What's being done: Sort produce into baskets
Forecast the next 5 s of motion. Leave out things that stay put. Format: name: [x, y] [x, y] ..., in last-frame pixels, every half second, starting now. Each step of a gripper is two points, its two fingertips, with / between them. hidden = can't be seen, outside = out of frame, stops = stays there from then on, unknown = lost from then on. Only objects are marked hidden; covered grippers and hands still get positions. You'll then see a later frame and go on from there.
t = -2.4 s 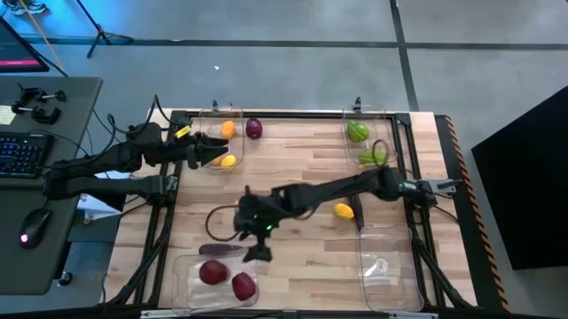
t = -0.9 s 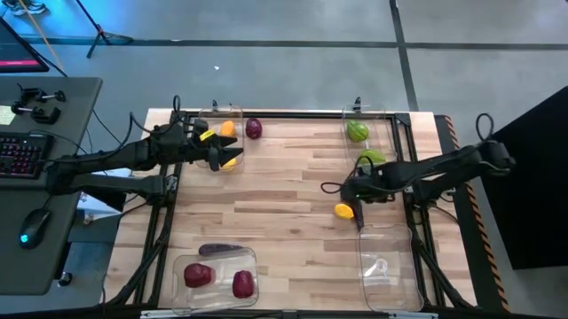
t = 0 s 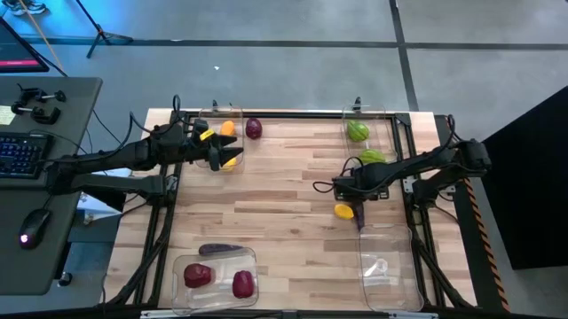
purple eggplant: [358, 210] [368, 231] [379, 253] [389, 270] [385, 275] [376, 277] [368, 277] stops
robot's left gripper: [237, 139]/[243, 149] [237, 138]/[243, 148] [236, 137]/[243, 147] [236, 137]/[243, 147] [236, 137]/[243, 147] [238, 137]/[243, 147] [228, 171]/[230, 187] [205, 225]/[215, 236] [205, 243]/[210, 248] [215, 250]/[215, 250] [216, 250]/[216, 250]
robot's right gripper: [348, 198]/[361, 198] [335, 180]/[341, 179] [353, 221]/[358, 218] [378, 253]/[387, 252] [379, 258]/[389, 257] [362, 240]/[378, 239] [326, 192]/[339, 179] [312, 191]/[325, 177] stops

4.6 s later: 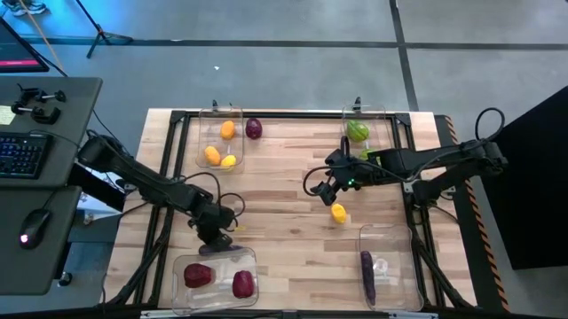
purple eggplant: [222, 249] [222, 249] [226, 239] [226, 235] [226, 234] [226, 234] [226, 234] [229, 225] [278, 182] [329, 209] [366, 229]
robot's left gripper: [215, 250]/[215, 250] [216, 247]/[216, 247] [225, 219]/[225, 219] [221, 224]/[221, 224] [213, 232]/[214, 240] [218, 223]/[217, 237] [219, 223]/[218, 237] [220, 219]/[220, 225] [269, 168]/[271, 173] [329, 213]/[329, 218] [368, 230]/[367, 238]
robot's right gripper: [311, 189]/[325, 175] [312, 188]/[326, 174] [312, 188]/[326, 173] [312, 188]/[326, 174] [312, 186]/[326, 173] [311, 182]/[327, 170] [311, 182]/[327, 170] [312, 186]/[327, 172] [328, 165]/[340, 152] [339, 148]/[352, 136] [339, 151]/[353, 140]

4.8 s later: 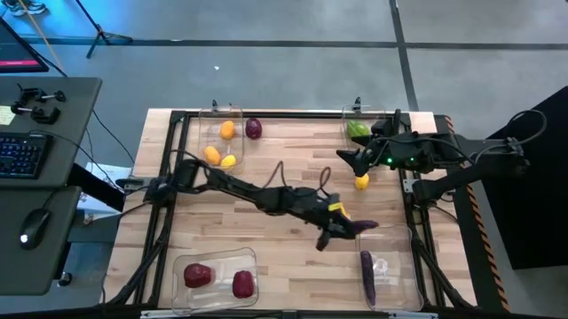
purple eggplant: [357, 227] [380, 231] [378, 255] stops
yellow lemon: [338, 213] hidden hidden [338, 213] [338, 213] [338, 213] [338, 214] hidden hidden [248, 150] hidden
robot's left gripper: [356, 229]/[355, 235] [372, 226]/[372, 237] [372, 214]/[372, 225] [313, 191]/[311, 201] [274, 169]/[275, 176] [268, 160]/[269, 167] [268, 162]/[269, 169] [268, 162]/[269, 168] [207, 105]/[200, 112] stops
robot's right gripper: [338, 150]/[352, 139] [339, 152]/[354, 141] [339, 152]/[354, 141] [340, 153]/[354, 139] [328, 180]/[346, 169] [328, 210]/[347, 199] [327, 218]/[347, 209] [326, 216]/[336, 211] [266, 171]/[271, 167] [231, 149]/[236, 146] [225, 144]/[231, 142]

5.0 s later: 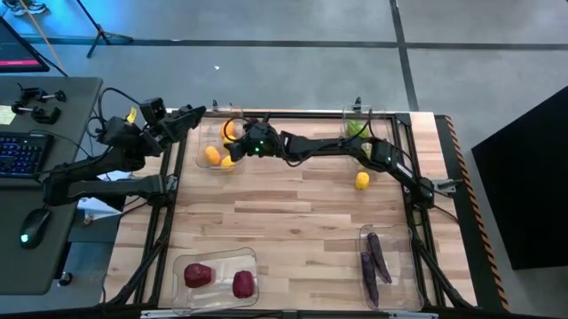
yellow lemon: [362, 181] [362, 181] [362, 181] hidden [362, 181] [362, 181] hidden hidden [304, 195] [257, 164] [233, 146]
robot's left gripper: [205, 108]/[197, 113] [205, 108]/[197, 113] [206, 108]/[198, 113] [217, 110]/[211, 115] [227, 112]/[222, 116] [227, 112]/[222, 116] [227, 112]/[222, 116] [227, 112]/[222, 116] [211, 118]/[202, 122] [199, 107]/[190, 112] [196, 104]/[187, 109]
robot's right gripper: [225, 144]/[231, 142] [222, 141]/[234, 137] [262, 137]/[276, 124] [320, 169]/[335, 163] [347, 184]/[365, 183] [352, 180]/[371, 183] [351, 178]/[371, 181] [351, 180]/[368, 182] [314, 201]/[320, 198] [248, 173]/[254, 166] [222, 152]/[229, 146]

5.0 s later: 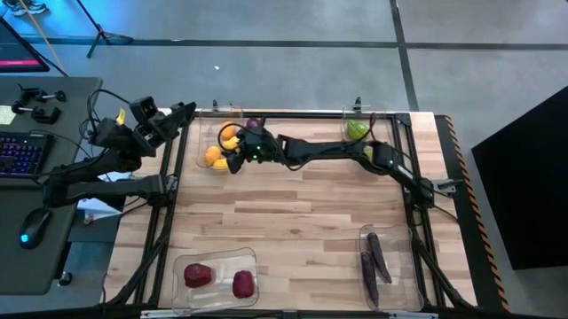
yellow lemon: [233, 146] hidden [236, 159] stops
robot's left gripper: [196, 104]/[187, 109] [196, 102]/[187, 108] [198, 104]/[190, 108] [244, 118]/[243, 119] [271, 125]/[279, 127] [276, 141]/[285, 144] [260, 132]/[269, 136] [260, 128]/[268, 134] [257, 129]/[257, 129] [257, 122]/[257, 122] [256, 125]/[256, 125]
robot's right gripper: [222, 152]/[229, 146] [221, 152]/[231, 147] [240, 132]/[252, 121] [297, 149]/[311, 138] [328, 168]/[340, 162] [328, 173]/[340, 165] [330, 163]/[344, 159] [331, 158]/[346, 157] [334, 158]/[349, 157] stops

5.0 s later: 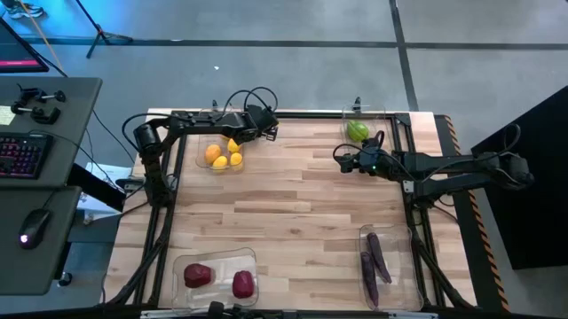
small purple cabbage: hidden [254, 128] [254, 128] [254, 128] [269, 156] [284, 184] [288, 207] hidden hidden hidden hidden
robot's left gripper: [256, 125]/[256, 125] [251, 117]/[251, 117] [247, 115]/[247, 115] [250, 121]/[250, 121] [262, 134]/[262, 134] [280, 169]/[280, 169] [286, 206]/[286, 206] [274, 189]/[276, 191] [278, 203]/[285, 216] [280, 208]/[292, 220] [290, 203]/[302, 215]
robot's right gripper: [335, 157]/[351, 157] [335, 157]/[351, 156] [334, 159]/[350, 159] [334, 160]/[350, 159] [334, 159]/[350, 159] [334, 159]/[350, 158] [334, 162]/[349, 156] [321, 156]/[329, 150] [323, 167]/[325, 160] [324, 170]/[326, 161] [337, 170]/[338, 159]

